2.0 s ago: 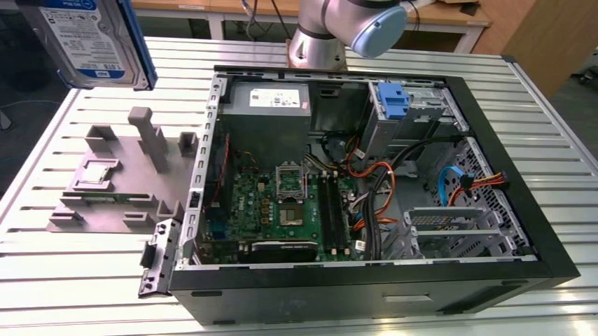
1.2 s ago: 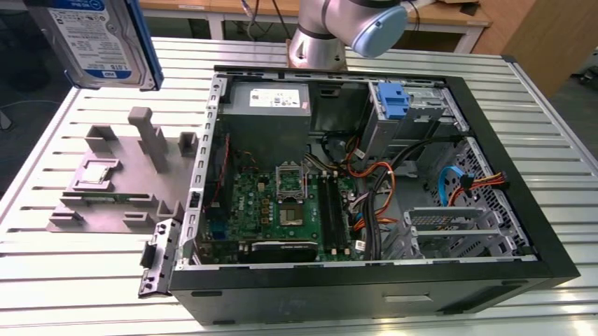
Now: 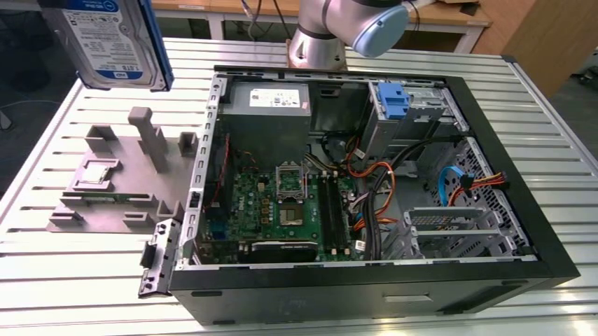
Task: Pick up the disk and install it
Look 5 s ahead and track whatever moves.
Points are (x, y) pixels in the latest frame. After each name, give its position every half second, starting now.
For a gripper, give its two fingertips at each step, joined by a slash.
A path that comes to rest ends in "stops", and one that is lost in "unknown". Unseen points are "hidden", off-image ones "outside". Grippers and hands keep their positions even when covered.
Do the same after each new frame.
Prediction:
hard disk in blue caddy: (106, 33) (111, 33) (115, 33) (119, 34) (123, 34) (127, 34) (130, 34) (132, 34) (134, 34) (136, 34) (139, 35)
gripper: outside/(56, 7) outside/(62, 8) outside/(68, 8) outside/(73, 9) outside/(78, 9) outside/(84, 10) outside/(88, 10) outside/(88, 10) outside/(88, 10) outside/(91, 10) outside/(97, 11)

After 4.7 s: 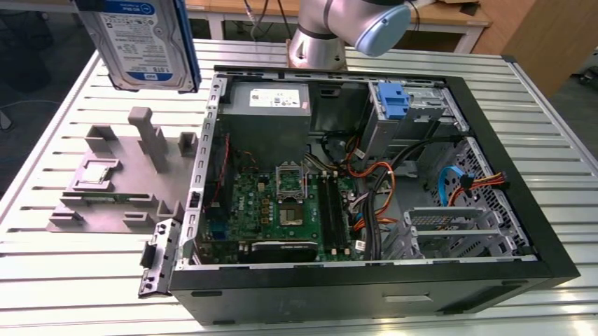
hard disk in blue caddy: (136, 35) (141, 35) (145, 35) (149, 35) (152, 35) (156, 35) (160, 35) (165, 36) stops
gripper: outside/(94, 10) outside/(99, 11) outside/(104, 11) outside/(108, 11) outside/(112, 12) outside/(115, 12) (129, 0)/(120, 12) (134, 0)/(126, 13) stops

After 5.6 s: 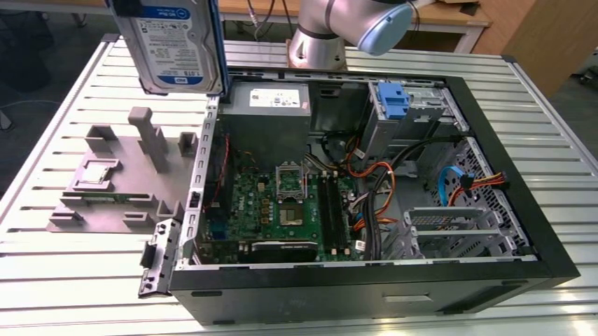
hard disk in blue caddy: (170, 37) (169, 40) (170, 41) (173, 41) (179, 42) (187, 42) (195, 42) (202, 42) (210, 42) (219, 42) (227, 43)
gripper: (139, 3)/(131, 16) (138, 6)/(130, 18) (138, 7)/(130, 20) (142, 8)/(134, 20) (149, 8)/(141, 21) (155, 8)/(148, 21) (165, 9)/(158, 22) (173, 9)/(166, 22) (181, 10)/(175, 22) (188, 10)/(183, 23) (196, 11)/(191, 23)

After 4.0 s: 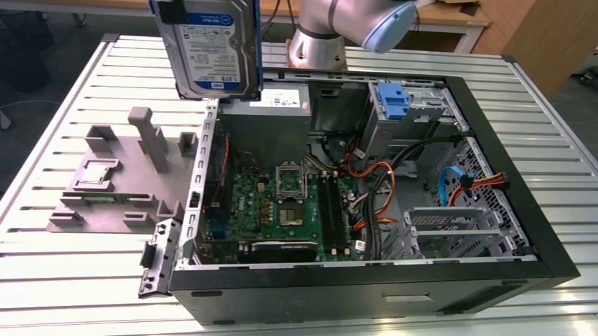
hard disk in blue caddy: (210, 42) (219, 42) (227, 43) (235, 43) (243, 43) (250, 43) (255, 44) (261, 44) (266, 45) (269, 46) (271, 49)
gripper: (181, 10)/(175, 22) (188, 10)/(183, 23) (196, 11)/(191, 23) (207, 12)/(202, 24) (215, 12)/(211, 25) (222, 13)/(219, 25) (227, 13)/(224, 25) (232, 13)/(228, 25) (238, 13)/(235, 26) (242, 15)/(239, 27) (242, 18)/(239, 31)

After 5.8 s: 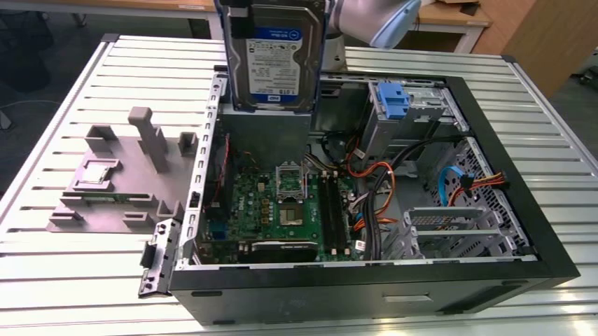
hard disk in blue caddy: (275, 54) (282, 55) (290, 56) (297, 57) (303, 57) (305, 58) (307, 58) stops
gripper: (246, 24)/(243, 37) (254, 25)/(251, 38) (261, 25)/(259, 39) (269, 26)/(268, 39) (275, 27)/(273, 40) (276, 28)/(275, 41) (279, 29)/(278, 42) stops

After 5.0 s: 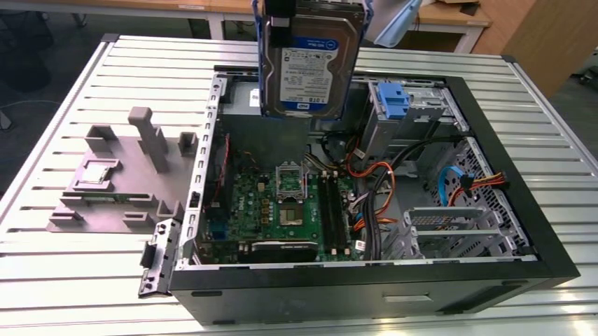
hard disk in blue caddy: (309, 62) (310, 63) (310, 65) (310, 68) (311, 71) (311, 75) (312, 77) (314, 78) (318, 79) (322, 79) (325, 80)
gripper: (281, 32)/(280, 46) (281, 35)/(280, 48) (281, 37)/(280, 51) (281, 39)/(280, 54) (281, 43)/(280, 58) (281, 47)/(280, 62) (282, 50)/(280, 65) (284, 51)/(282, 66) (287, 52)/(287, 67) (291, 52)/(290, 68) (295, 53)/(294, 68)

